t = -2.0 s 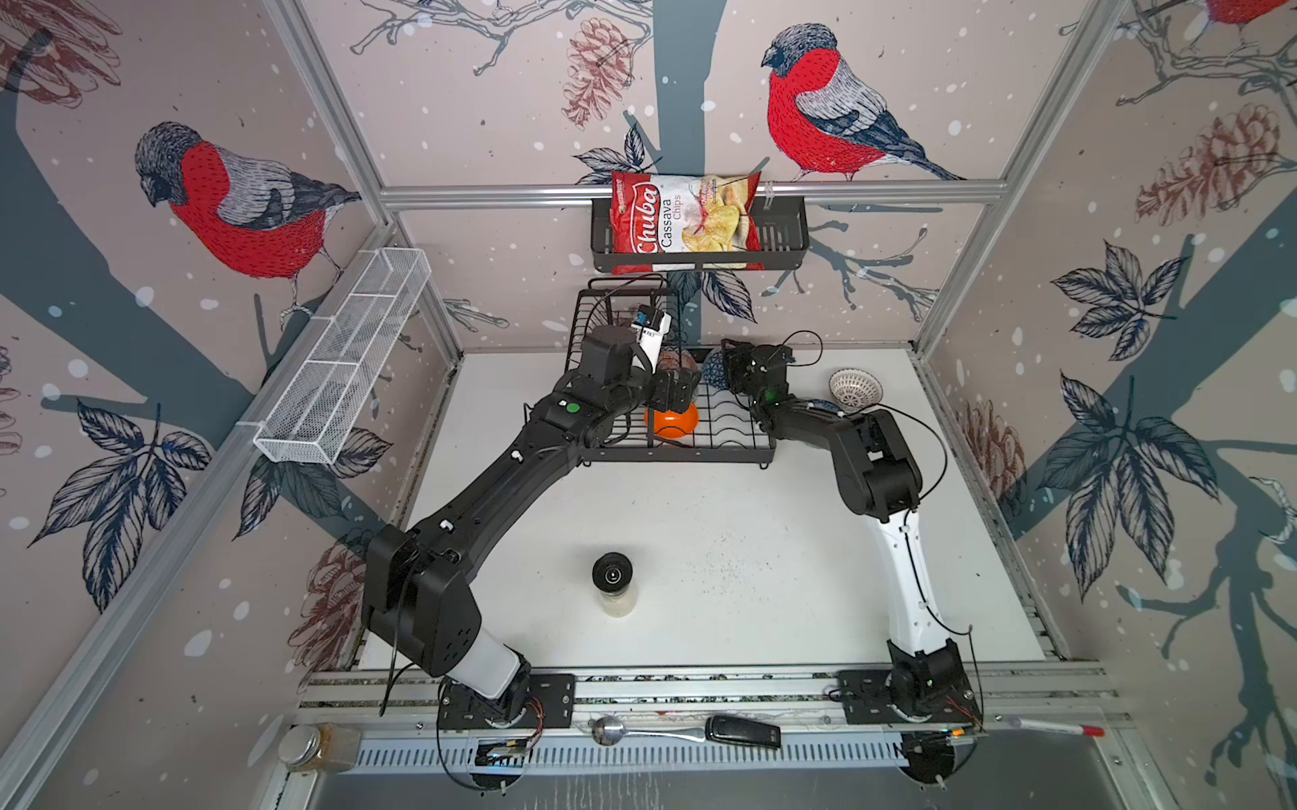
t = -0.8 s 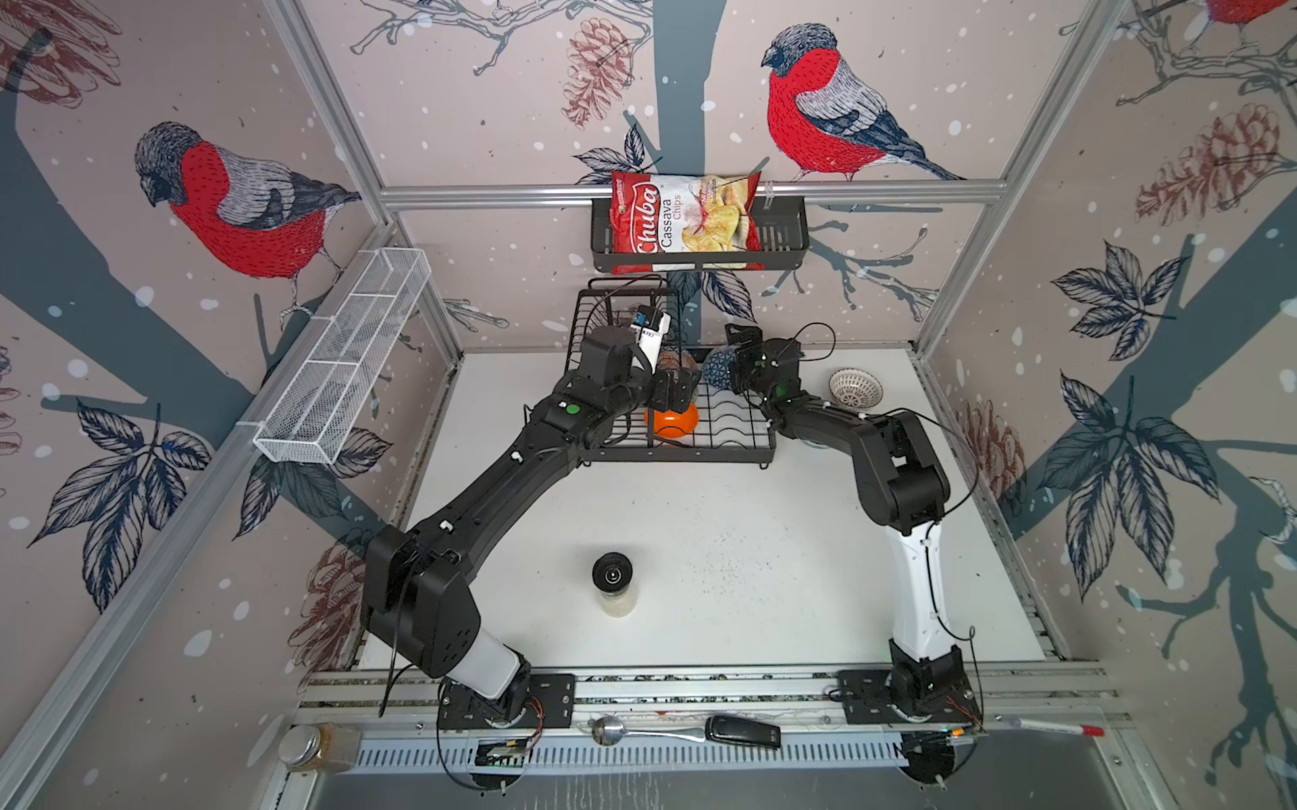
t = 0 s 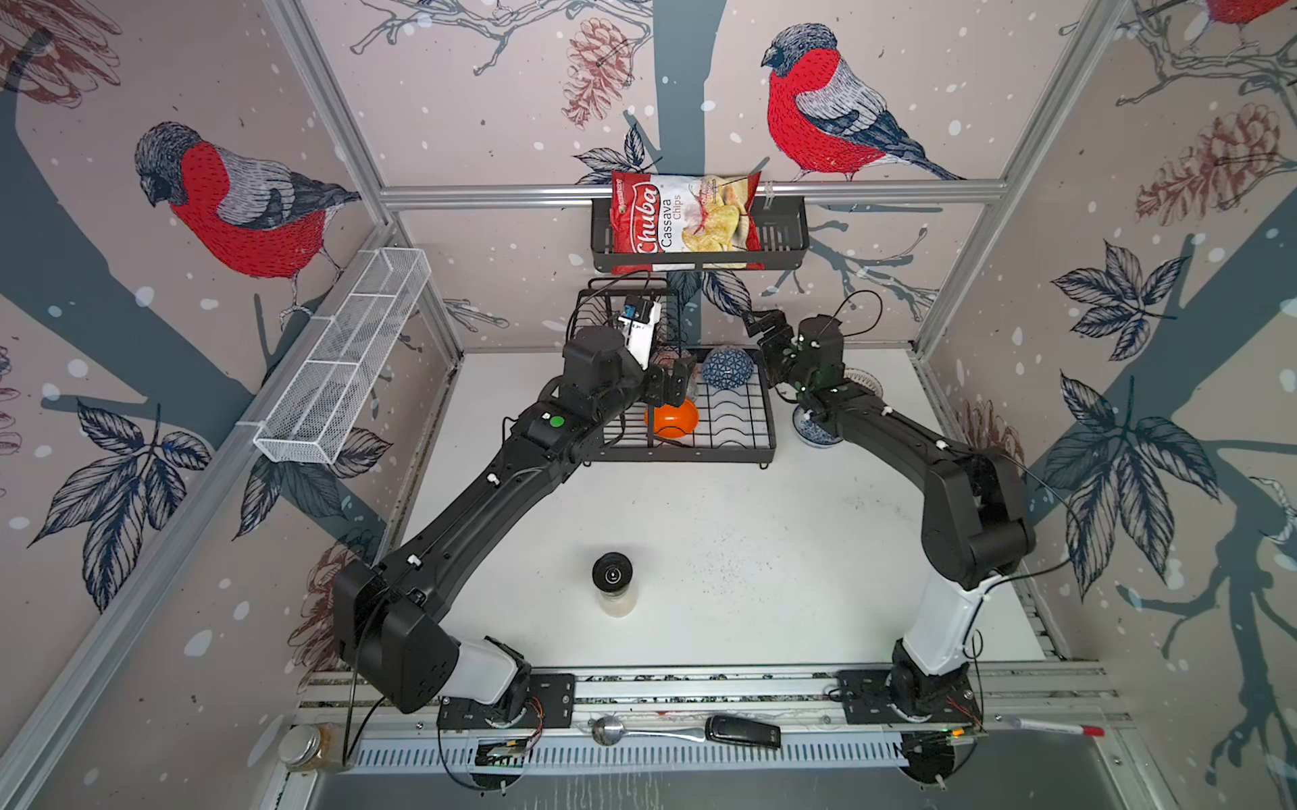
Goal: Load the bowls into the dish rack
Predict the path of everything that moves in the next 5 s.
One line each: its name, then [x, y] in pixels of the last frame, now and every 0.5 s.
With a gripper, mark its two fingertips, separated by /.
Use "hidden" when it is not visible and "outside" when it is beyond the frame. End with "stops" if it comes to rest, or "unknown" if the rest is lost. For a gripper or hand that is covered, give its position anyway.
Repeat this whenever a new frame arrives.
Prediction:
blue and white floral bowl: [819, 421] [819, 421] [819, 421] [819, 421] [819, 421] [819, 422] [820, 425] [812, 426] [800, 426] [789, 427] [778, 430]
robot's left gripper: [644, 343]/[695, 360] [717, 356]/[768, 384] [743, 406]/[788, 438] [748, 417]/[792, 447] [753, 426]/[796, 459] [752, 426]/[796, 459] [753, 429]/[796, 462] [750, 427]/[794, 458] [734, 419]/[779, 441] [728, 426]/[767, 440] [732, 425]/[758, 433]
robot's right gripper: [745, 313]/[756, 351] [803, 337]/[833, 368] [810, 380]/[849, 403] [824, 423]/[861, 444] [830, 436]/[857, 453] [834, 438]/[849, 450] [837, 441]/[843, 446] [842, 450]/[845, 452] [831, 439]/[834, 441] [808, 434]/[811, 435] [798, 434]/[802, 436]

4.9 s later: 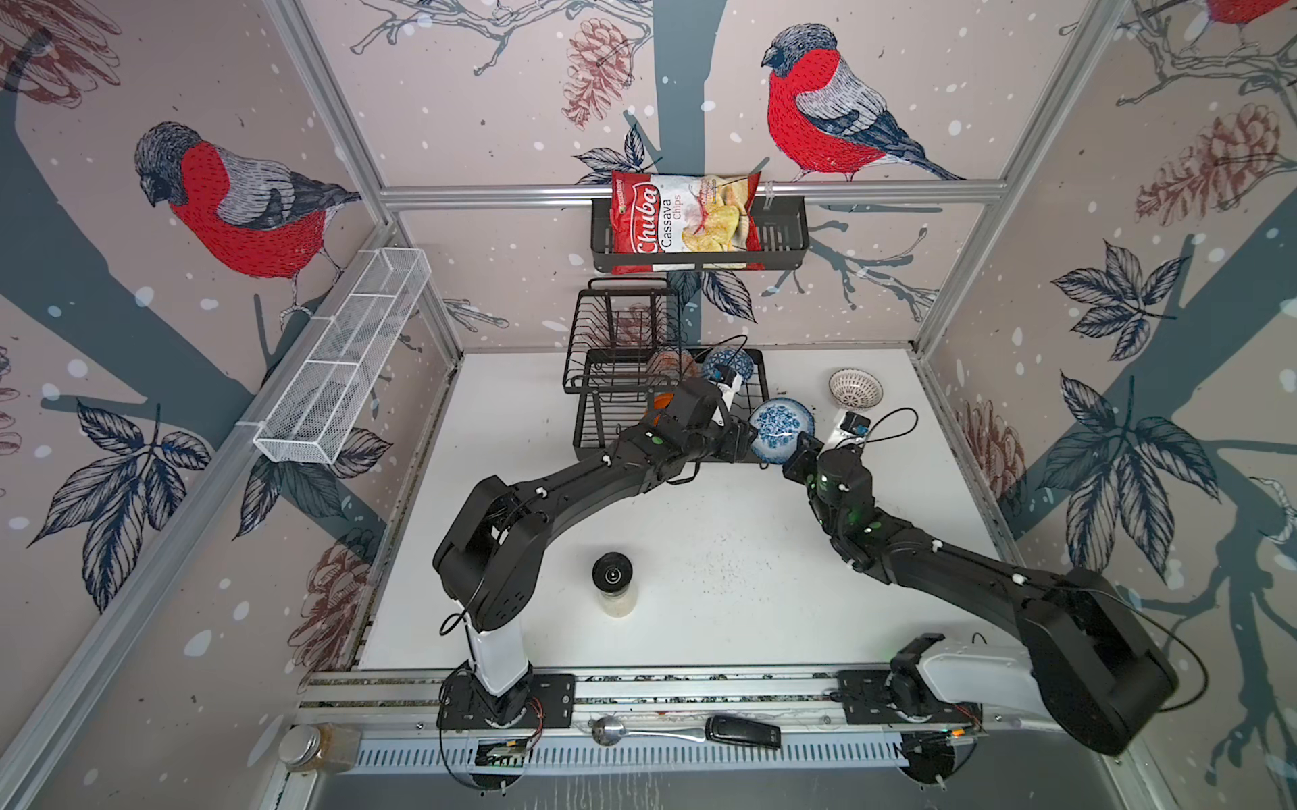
blue and white floral bowl: [780, 429] [770, 431] [760, 431] [753, 431] [750, 431] [743, 402] [738, 364] [740, 350] [736, 346] [727, 346] [719, 348]
robot's left gripper: [731, 425]/[757, 433] [737, 426]/[754, 431] [735, 427]/[742, 429] [728, 424]/[733, 425] [725, 424]/[730, 425] [718, 400]/[722, 401] [704, 357]/[709, 357] [701, 346]/[706, 346] [706, 347]/[711, 347] [699, 352]/[704, 352] [688, 358]/[693, 358]
robot's right gripper: [800, 434]/[804, 435] [790, 433]/[793, 434] [782, 433]/[785, 434] [771, 428]/[779, 430] [768, 427]/[787, 432] [777, 410]/[815, 425] [833, 357]/[857, 391] [804, 325]/[802, 364] [761, 322]/[748, 355] [745, 320]/[734, 338] [732, 330]/[730, 333]

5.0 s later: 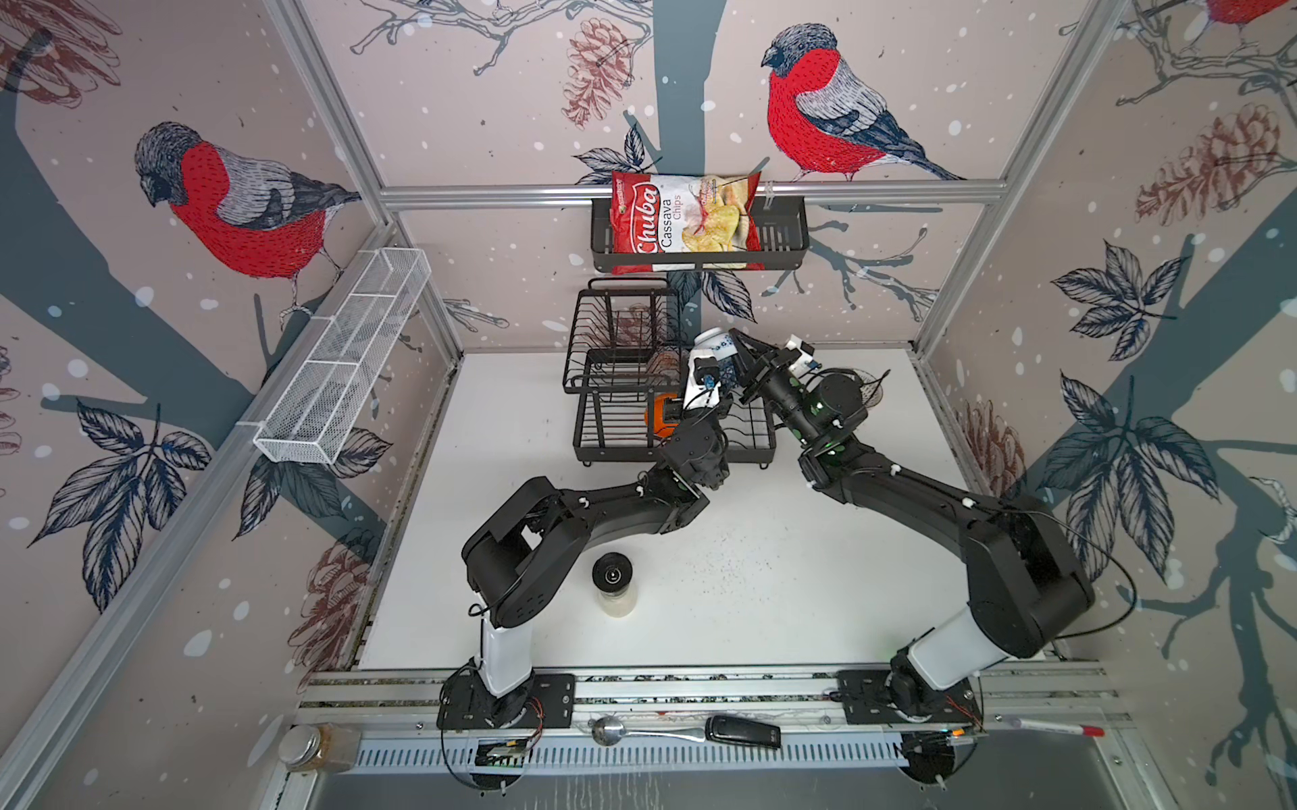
blue and white floral bowl: [719, 348] [723, 345] [731, 341] [737, 341] [744, 338] [752, 342] [740, 359] [733, 370] [730, 377] stops
robot's left gripper: [688, 358]/[693, 358] [694, 355]/[700, 355] [696, 354]/[718, 354] [690, 361]/[723, 364] [673, 350]/[730, 363] [693, 363]/[744, 387] [683, 366]/[730, 386] [689, 370]/[734, 389] stops
robot's right gripper: [732, 330]/[730, 333] [740, 329]/[737, 332] [748, 324]/[745, 327] [750, 329]/[748, 332] [763, 323]/[762, 325] [768, 327]/[767, 329] [750, 347]/[748, 349] [737, 361]/[736, 364] stops

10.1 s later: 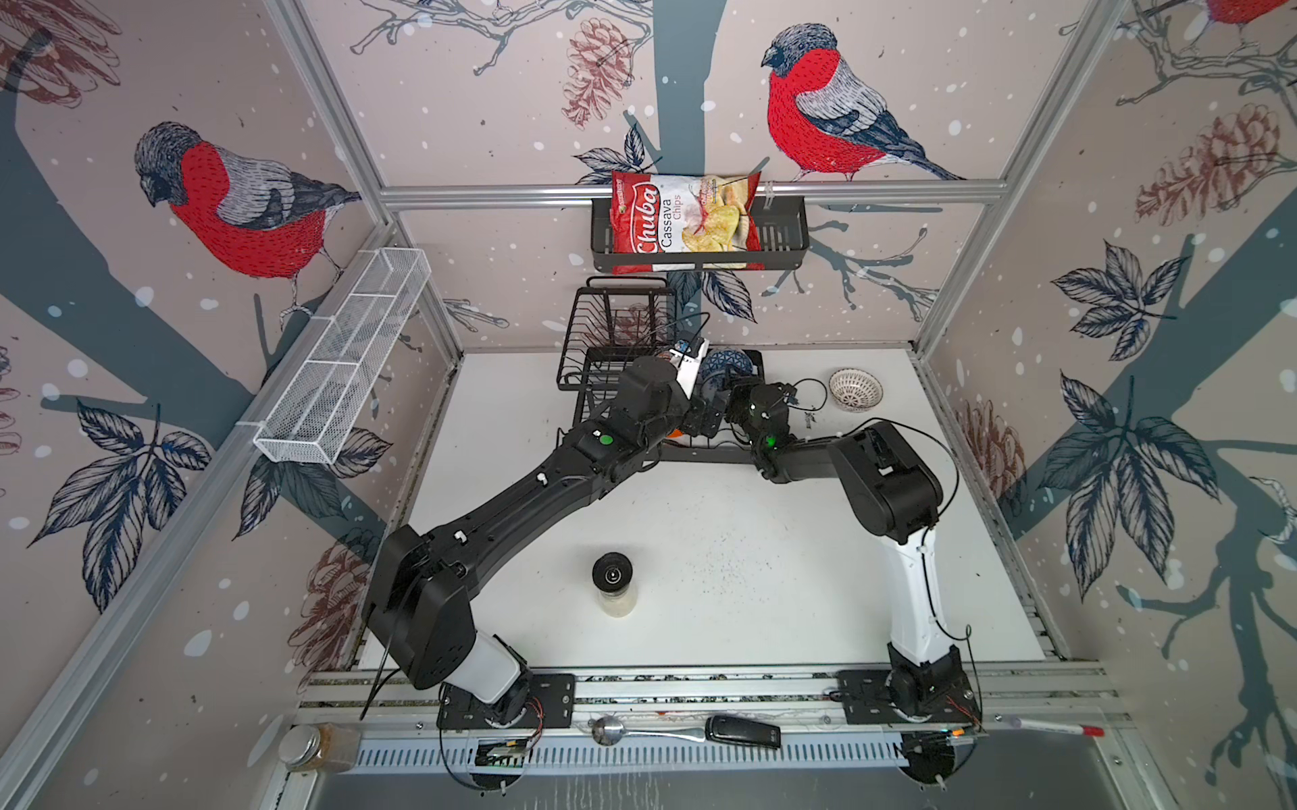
white lattice-patterned bowl: [855, 387] [855, 387] [855, 387] [855, 387] [855, 387] [855, 387] [854, 387] [850, 389] [845, 391] [835, 396] [817, 413]
robot's left gripper: [678, 370]/[727, 393] [677, 369]/[726, 392] [675, 367]/[725, 390] [682, 372]/[732, 397] [714, 377]/[763, 408] [746, 385]/[790, 418] [746, 392]/[787, 425] [754, 398]/[795, 432] [757, 398]/[800, 429] [750, 403]/[801, 424] [743, 428]/[793, 432]
robot's right gripper: [728, 365]/[725, 378] [732, 359]/[728, 377] [739, 350]/[734, 376] [763, 321]/[771, 358] [836, 326]/[865, 361] [849, 365]/[881, 397] [857, 384]/[884, 412] [855, 401]/[871, 418] [860, 411]/[863, 413] [853, 414]/[856, 416] [832, 429]/[835, 431]

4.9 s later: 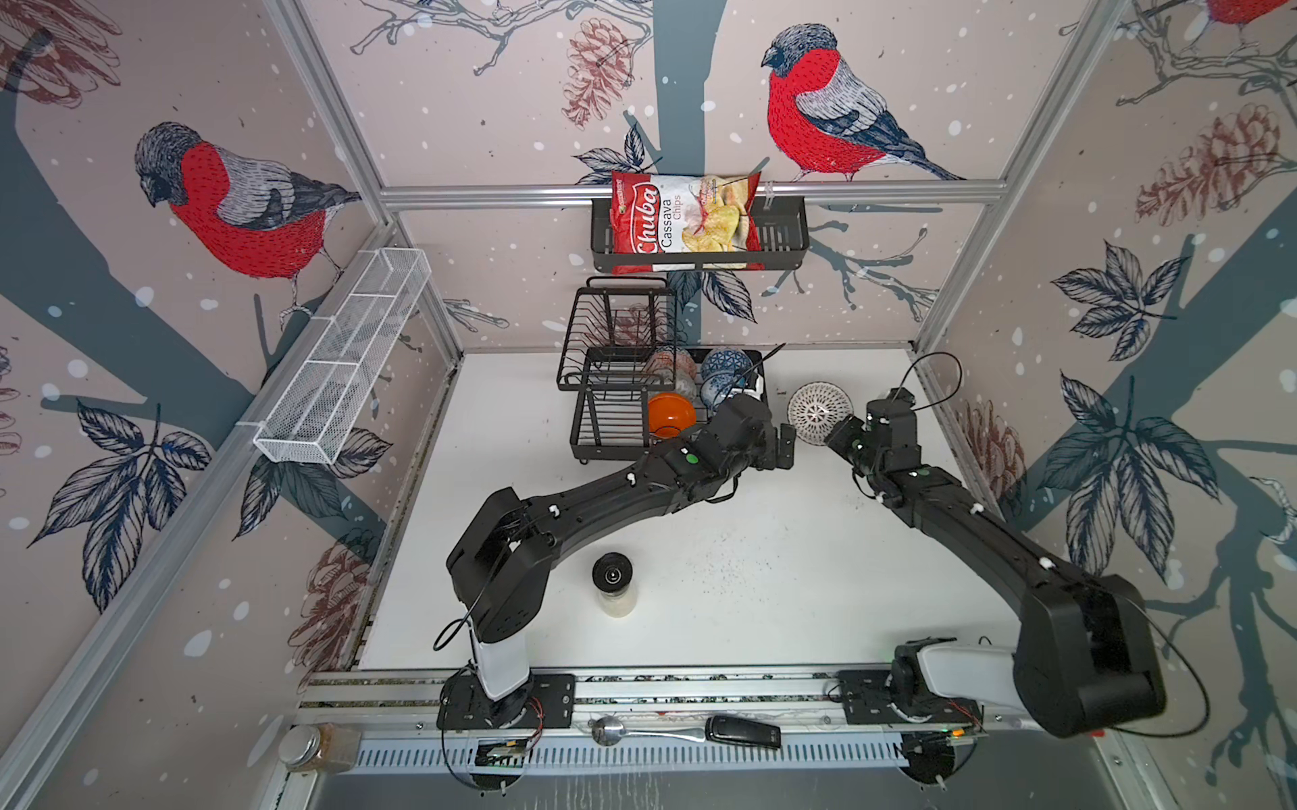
white lattice-patterned bowl: [819, 411] [810, 421] [804, 428] [806, 432] [809, 435] [800, 426] [790, 412] [782, 383] [772, 369] [764, 360] [756, 362]
robot's left gripper: [742, 425]/[793, 432] [752, 438]/[793, 436] [761, 430]/[789, 428] [774, 430]/[785, 429] [783, 435]/[787, 435] [778, 438]/[782, 438] [759, 430]/[763, 429] [750, 382]/[755, 382] [737, 367]/[742, 366] stops
robot's right gripper: [835, 425]/[839, 428] [823, 433]/[827, 435] [820, 438]/[823, 440] [824, 444]/[827, 447] [826, 447]/[828, 449] [819, 434]/[831, 444] [815, 417]/[838, 439] [833, 366]/[860, 400] [814, 333]/[818, 371] [794, 327]/[786, 358] [778, 325]/[768, 347]

